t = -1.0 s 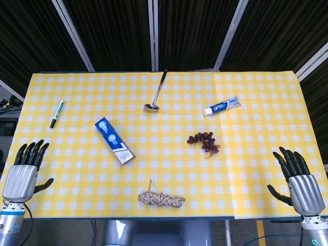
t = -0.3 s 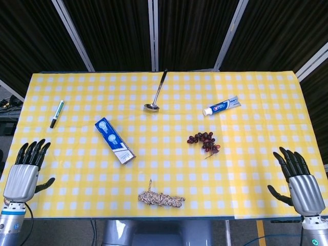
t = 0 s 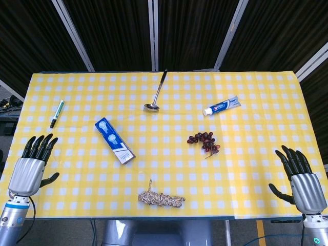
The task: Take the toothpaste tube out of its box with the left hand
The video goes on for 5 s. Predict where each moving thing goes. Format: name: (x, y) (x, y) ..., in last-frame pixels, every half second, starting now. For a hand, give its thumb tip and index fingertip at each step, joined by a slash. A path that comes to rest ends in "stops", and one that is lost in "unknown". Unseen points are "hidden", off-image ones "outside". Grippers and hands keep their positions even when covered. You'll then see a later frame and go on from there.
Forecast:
blue and white toothpaste box: (115, 141) (115, 141) (115, 141) (115, 141) (114, 141) (110, 140) (100, 131) (72, 109) (68, 97) (74, 112) (107, 150)
blue and white toothpaste tube: hidden hidden hidden hidden hidden hidden hidden (83, 120) (101, 138) stops
left robot hand: (58, 174)/(57, 138) (78, 155)/(91, 125) (93, 151)/(110, 128) (102, 149)/(117, 129) (108, 149)/(122, 131) (106, 146)/(118, 130) (96, 138)/(109, 121) (71, 121)/(86, 104) (68, 114)/(85, 101) (70, 123)/(86, 104) (89, 146)/(106, 115)
right robot hand: (270, 184)/(276, 151) (272, 182)/(279, 148) (278, 178)/(288, 144) (282, 176)/(294, 142) (285, 174)/(298, 140) (284, 175)/(297, 141) (283, 176)/(296, 142) (281, 179)/(294, 145) (280, 181)/(292, 147) (278, 181)/(290, 147) (278, 181)/(289, 147)

